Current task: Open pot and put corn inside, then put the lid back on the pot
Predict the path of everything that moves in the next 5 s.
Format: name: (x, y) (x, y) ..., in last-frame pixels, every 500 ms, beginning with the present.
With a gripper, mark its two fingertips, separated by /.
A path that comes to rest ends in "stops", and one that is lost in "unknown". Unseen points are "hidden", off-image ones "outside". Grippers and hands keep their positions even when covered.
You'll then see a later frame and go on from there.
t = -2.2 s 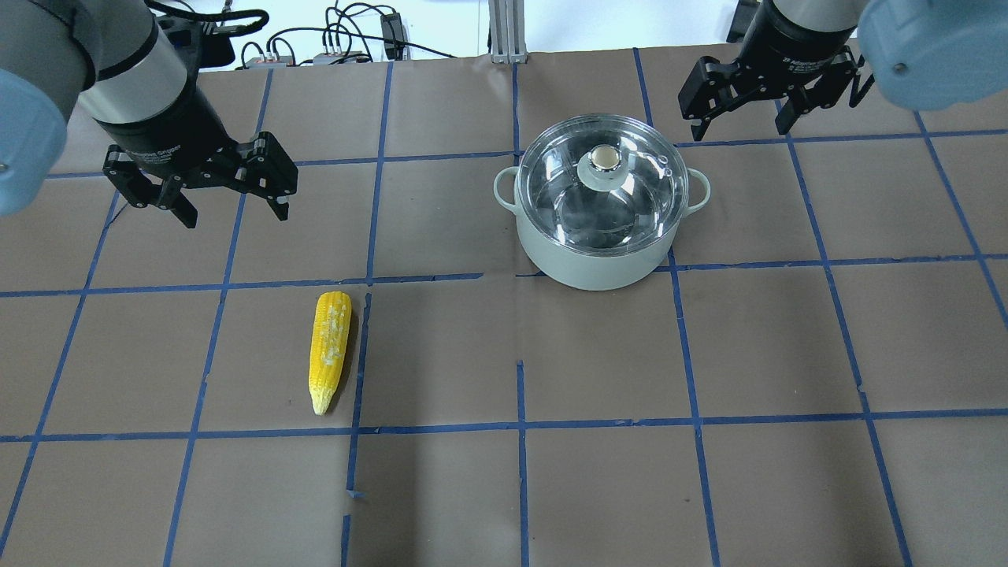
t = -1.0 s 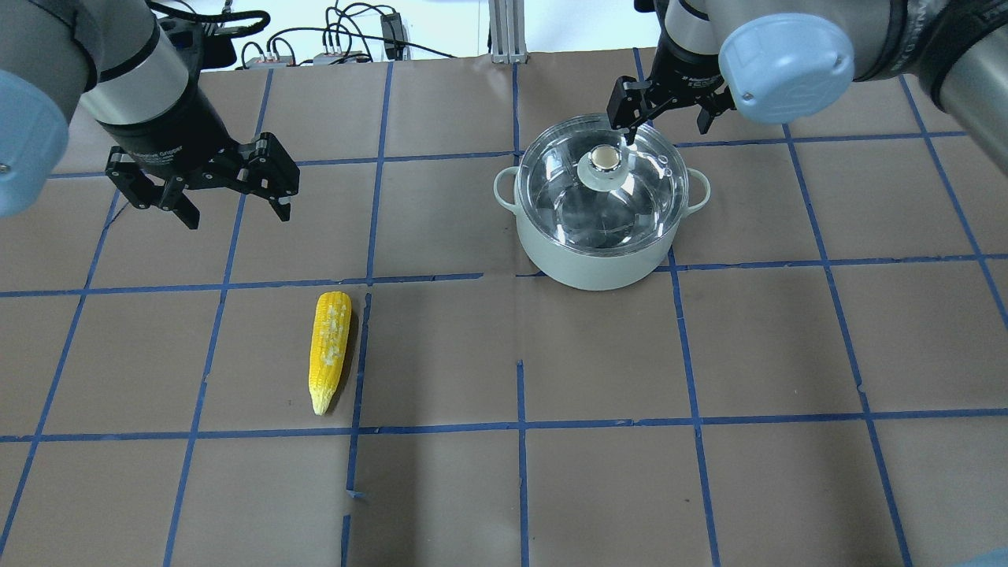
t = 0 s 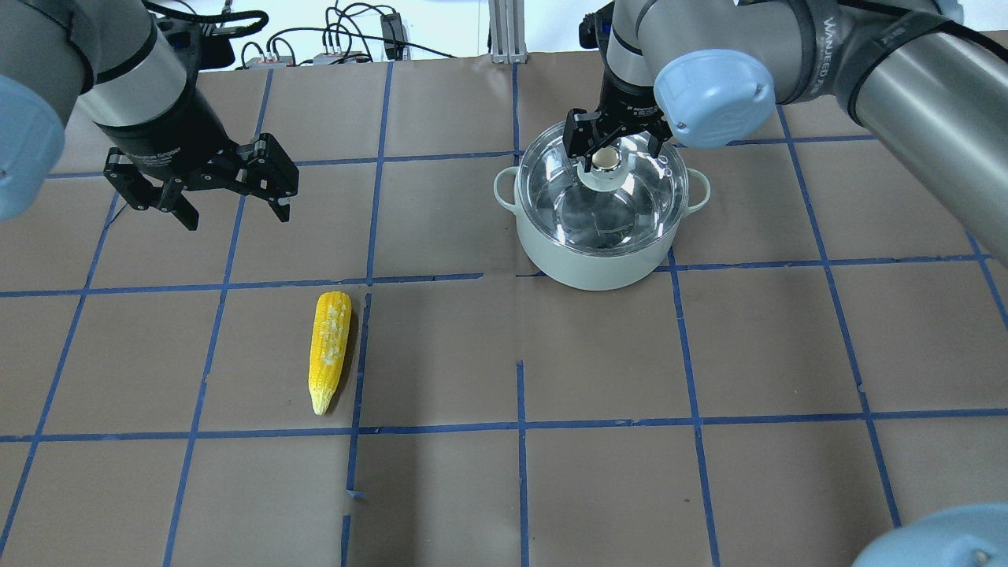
glass pot lid: (602, 184) (602, 184) (602, 184) (602, 184) (602, 184) (602, 184) (602, 184) (604, 183) (606, 183) (644, 200) (691, 221)
robot's left gripper: (200, 222)/(284, 215) (200, 226)/(284, 219) (200, 230)/(284, 223) (200, 234)/(283, 227) (211, 240)/(288, 237) (216, 248)/(289, 244) (231, 268)/(300, 265) (252, 302)/(317, 300) (264, 312)/(326, 311) (284, 325)/(341, 326) (308, 329)/(348, 329)
robot's right gripper: (589, 166)/(650, 153) (586, 168)/(646, 156) (586, 170)/(641, 159) (589, 172)/(632, 163) (581, 174)/(629, 163) (578, 170)/(630, 159) (577, 165)/(628, 154) (581, 166)/(626, 156) (590, 168)/(622, 161) (603, 158)/(638, 150) (665, 190)/(707, 181)

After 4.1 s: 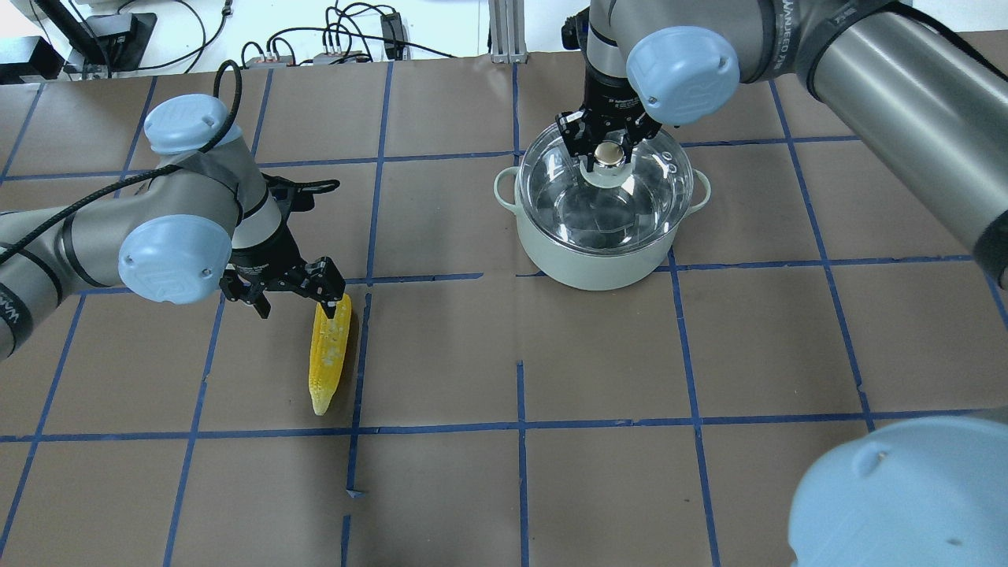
glass pot lid: (606, 183) (654, 204) (701, 226) (748, 247) (749, 251) (750, 254) (751, 263) (750, 264) (742, 244) (682, 203) (652, 183)
yellow corn cob: (329, 350) (330, 339) (331, 328) (332, 317) (424, 253) (516, 189) (554, 170) (589, 195) (601, 199) stops
robot's left gripper: (268, 313)/(328, 312) (290, 327)/(344, 328) (313, 327)/(344, 327) (326, 289)/(345, 288) (403, 220)/(423, 218) (505, 157)/(525, 156) (556, 138)/(574, 138) (539, 140)/(596, 139) (467, 137)/(530, 141) (339, 161)/(406, 166) (252, 207)/(323, 211)
robot's right gripper: (591, 166)/(623, 159) (611, 155)/(647, 147) (687, 203)/(729, 195) (731, 226)/(774, 220) (732, 227)/(775, 222) (733, 231)/(776, 225) (734, 244)/(777, 239) (734, 247)/(776, 242) (728, 229)/(771, 224) (669, 184)/(708, 178) (625, 151)/(661, 144)

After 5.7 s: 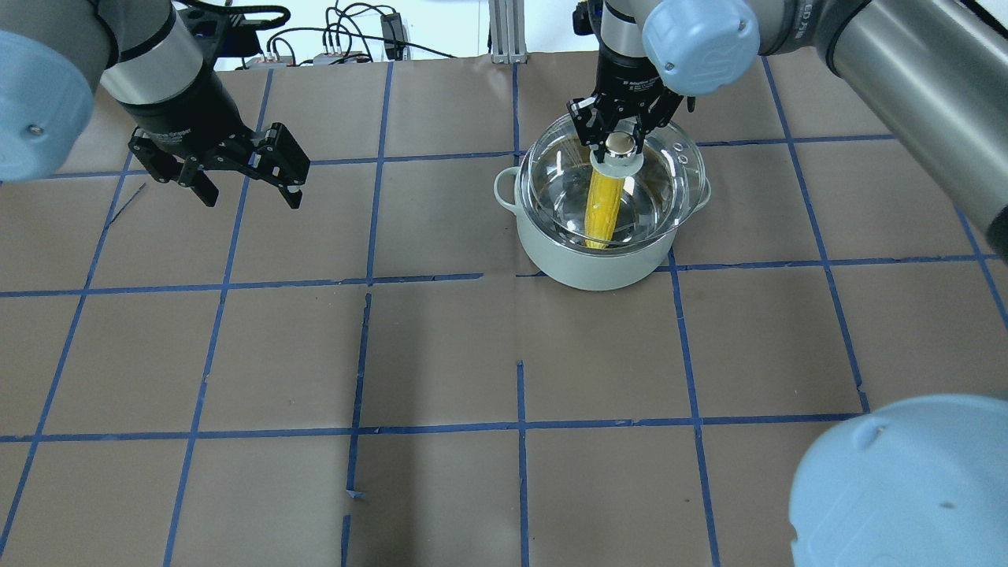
robot's right gripper: (602, 156)/(635, 149) (598, 163)/(630, 155) (596, 167)/(628, 159) (595, 166)/(627, 158) (593, 171)/(625, 163) (592, 169)/(625, 161) (579, 162)/(640, 148) (612, 166)/(680, 152) (672, 178)/(740, 168) (672, 154)/(736, 144) (665, 159)/(726, 149)

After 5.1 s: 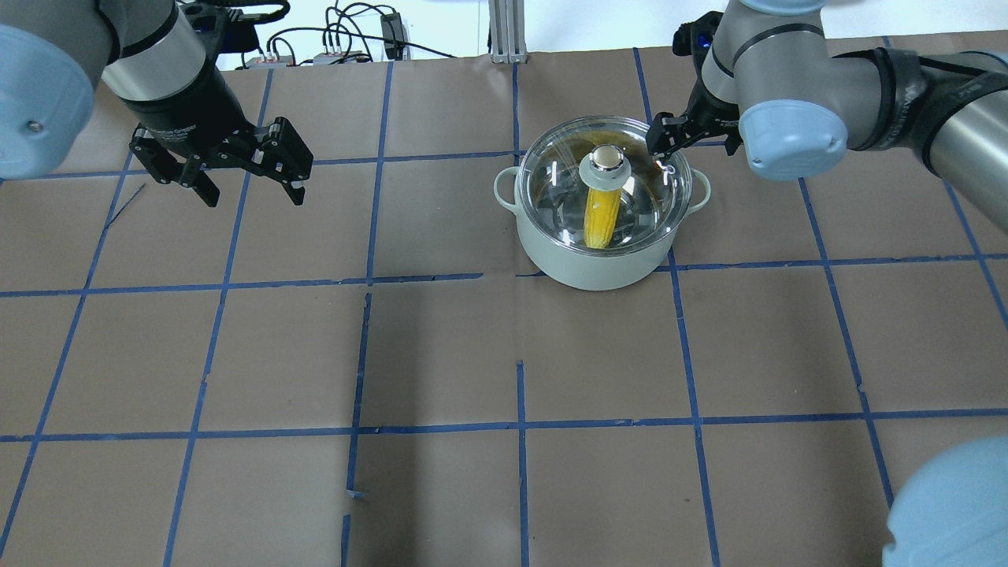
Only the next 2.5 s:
robot's right gripper: (665, 159)/(726, 150) (664, 164)/(724, 155) (676, 149)/(740, 139) (710, 185)/(781, 174) (742, 183)/(824, 173) (745, 140)/(832, 133)

